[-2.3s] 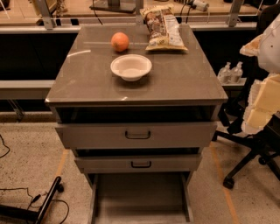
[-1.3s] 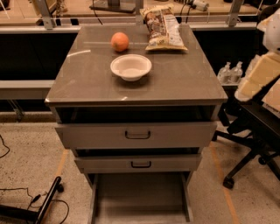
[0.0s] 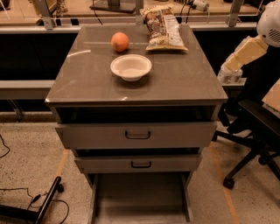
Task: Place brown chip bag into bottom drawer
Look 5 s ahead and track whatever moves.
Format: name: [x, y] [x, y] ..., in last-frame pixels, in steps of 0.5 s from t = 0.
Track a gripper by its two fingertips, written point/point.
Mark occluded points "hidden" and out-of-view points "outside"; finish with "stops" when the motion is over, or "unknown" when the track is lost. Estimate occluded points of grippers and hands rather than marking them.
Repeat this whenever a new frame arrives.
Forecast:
robot gripper: [226, 70]/[223, 66] [212, 58]/[209, 54] [192, 42]/[189, 38] [182, 39]/[180, 34] [171, 36]/[171, 31] [160, 37]/[161, 30] [153, 37]/[155, 30] [149, 39]/[153, 31] [148, 43]/[152, 33] [147, 46]/[152, 36] [148, 47]/[152, 37]

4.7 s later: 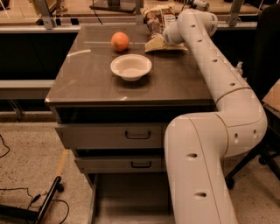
brown chip bag: [163, 28] [163, 28] [163, 27] [163, 27] [163, 27] [166, 22] [176, 8] [191, 2] [203, 2] [215, 5] [224, 20]
robot gripper: [147, 48]/[152, 36] [148, 46]/[152, 38] [150, 44]/[153, 39] [150, 44]/[153, 39] [150, 44]/[153, 39] [154, 39]/[157, 34] [166, 24]/[169, 19] [180, 13]/[183, 9] [192, 15]/[194, 10] [202, 21]/[205, 17] [212, 40]/[214, 35]

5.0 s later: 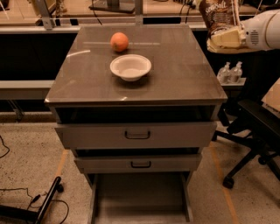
brown chip bag: [224, 20] [226, 22] [235, 33] [248, 49] [261, 65] [262, 79] [262, 93] [255, 126] [248, 158] [244, 172] [233, 178]
robot gripper: [212, 40]/[214, 35] [215, 42]/[217, 37] [229, 56]/[232, 51] [250, 76]/[252, 70] [270, 96]/[273, 89] [272, 111]/[275, 104] [274, 127]/[276, 119] [272, 160]/[273, 148] [270, 193]/[270, 176] [264, 204]/[265, 184] [254, 203]/[253, 182]

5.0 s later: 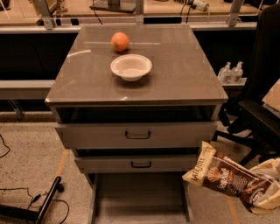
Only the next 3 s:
brown chip bag: [233, 178] [211, 180] [194, 179] [179, 177] [164, 175] [164, 172] [160, 176]
robot gripper: [254, 203]/[253, 182] [232, 204]/[229, 182] [214, 202]/[211, 181] [199, 200]/[196, 179] [183, 198]/[181, 177] [181, 195]/[179, 175] [179, 193]/[177, 166]

